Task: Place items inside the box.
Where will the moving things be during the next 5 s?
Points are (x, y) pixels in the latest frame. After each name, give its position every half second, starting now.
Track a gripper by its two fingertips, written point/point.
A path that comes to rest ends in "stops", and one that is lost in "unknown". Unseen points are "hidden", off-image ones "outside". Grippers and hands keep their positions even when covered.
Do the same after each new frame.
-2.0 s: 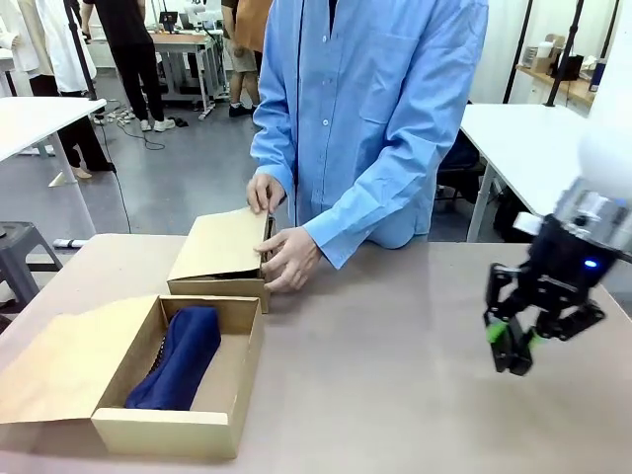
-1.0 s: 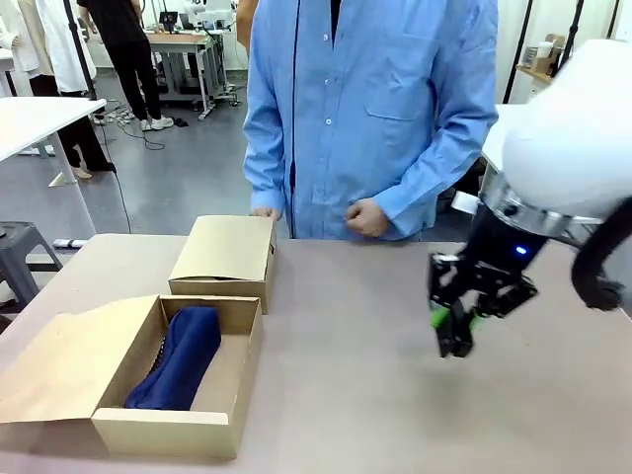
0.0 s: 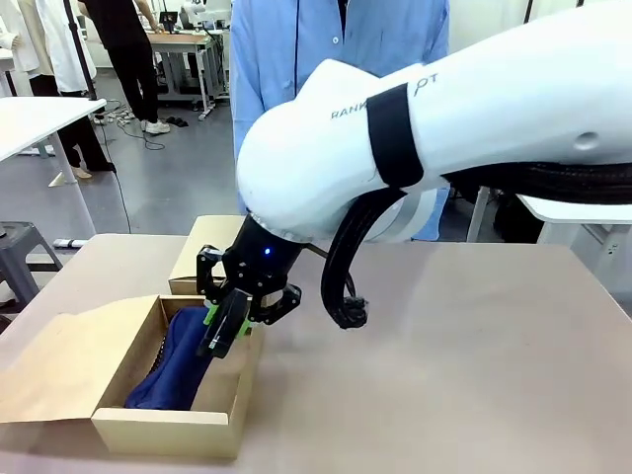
black stapler: (225, 325) (213, 343) (214, 343) (206, 388) stops
robot's right gripper: (234, 334)/(209, 322) (224, 347)/(198, 337) (236, 348)/(187, 330) (235, 346)/(181, 326) (258, 331)/(203, 304) (420, 306)/(393, 251) (530, 296)/(539, 242) (523, 296)/(532, 243) (529, 288)/(538, 234) (535, 277)/(545, 225) (536, 277)/(545, 225)

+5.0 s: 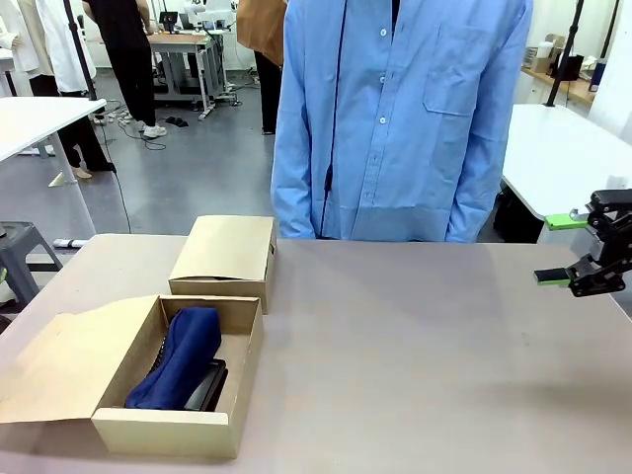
robot's left gripper: outside outside outside outside/(15, 248) (3, 269)/(17, 222) (3, 288)/(24, 242) outside/(14, 289) outside/(25, 333) (16, 377)/(41, 338) (39, 377)/(69, 339) (51, 372)/(82, 333)

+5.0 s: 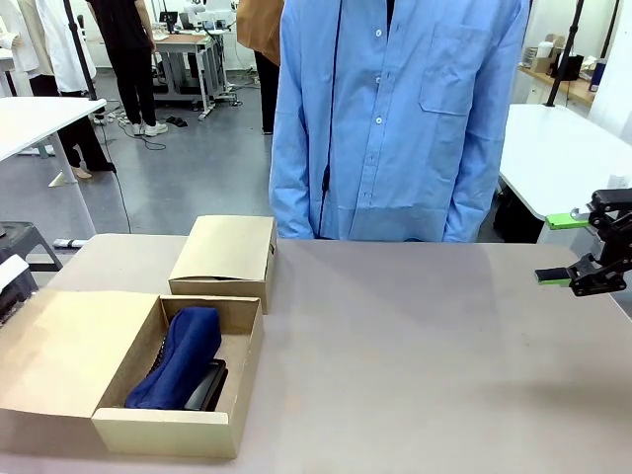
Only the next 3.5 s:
cardboard box with hinged lid: (131, 370) (133, 354) (163, 351) (177, 362) (179, 370) stops
robot's left gripper: (51, 372)/(82, 333) (43, 327)/(73, 282) (83, 299)/(112, 247) (180, 331)/(206, 284) (191, 344)/(214, 299) (115, 299)/(146, 253) (45, 271)/(80, 267) (71, 265)/(92, 296)

